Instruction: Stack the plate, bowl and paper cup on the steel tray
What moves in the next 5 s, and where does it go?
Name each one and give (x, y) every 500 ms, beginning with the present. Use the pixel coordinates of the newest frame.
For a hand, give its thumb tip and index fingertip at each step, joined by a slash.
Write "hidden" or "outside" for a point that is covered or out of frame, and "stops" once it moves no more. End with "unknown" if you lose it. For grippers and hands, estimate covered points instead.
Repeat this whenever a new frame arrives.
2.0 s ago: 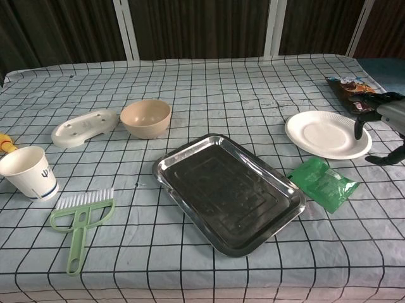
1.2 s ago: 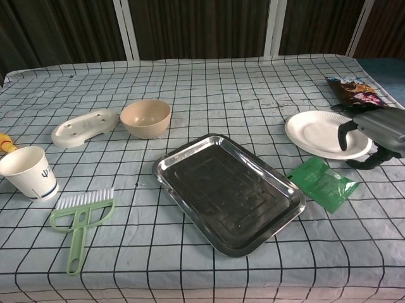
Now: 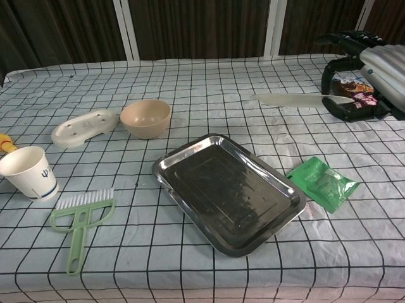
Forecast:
white paper plate: (302, 100) (213, 148) (208, 162) (214, 169) (216, 173) stops
left robot hand: outside outside outside outside outside outside outside outside (104, 134)/(121, 86) (113, 133)/(127, 91) (128, 142)/(137, 124)
right robot hand: (325, 100)/(325, 94) (234, 150)/(234, 144) (229, 176)/(226, 170) (238, 194)/(219, 165) (252, 204)/(213, 139) (285, 175)/(250, 101) (295, 124)/(273, 49) (285, 94)/(282, 30) (328, 65)/(356, 9) (342, 55)/(384, 0) (356, 51)/(396, 0)

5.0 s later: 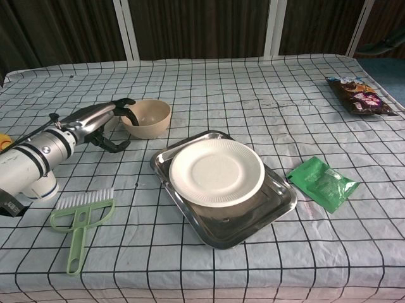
beige bowl: (146, 119) (147, 121) (164, 117) (200, 144) (219, 153) (215, 159) stops
white paper cup: (30, 173) (30, 173) (30, 173) (30, 173) (30, 173) (30, 173) (30, 173) (29, 172) (28, 170) (41, 153) (125, 139)
left robot hand: (128, 142)/(137, 124) (134, 133)/(136, 121) (144, 130)/(148, 117) (177, 160)/(181, 146) (199, 169)/(202, 155) (197, 179)/(209, 119) (112, 154)/(126, 90) (20, 162)/(30, 140) (19, 173)/(23, 153) (27, 163)/(28, 149) (106, 151)/(107, 136)
right robot hand: (356, 51)/(396, 0) (364, 48)/(403, 0) (383, 28)/(404, 0) (389, 28)/(404, 0) (381, 45)/(404, 0) (383, 44)/(404, 0) (381, 49)/(404, 0) (378, 57)/(404, 0) (376, 63)/(404, 0) (376, 63)/(404, 0) (389, 41)/(404, 0)

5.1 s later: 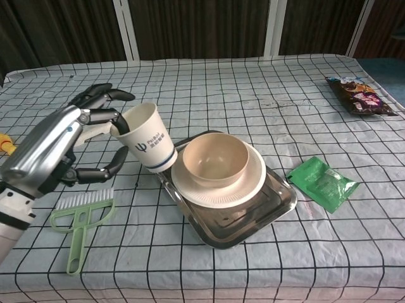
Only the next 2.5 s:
white paper cup: (145, 137) (193, 133) (206, 143) (214, 155) stops
left robot hand: (125, 148)/(126, 133) (178, 145)/(179, 132) (192, 151)/(197, 130) (175, 159)/(191, 100) (108, 161)/(125, 98) outside

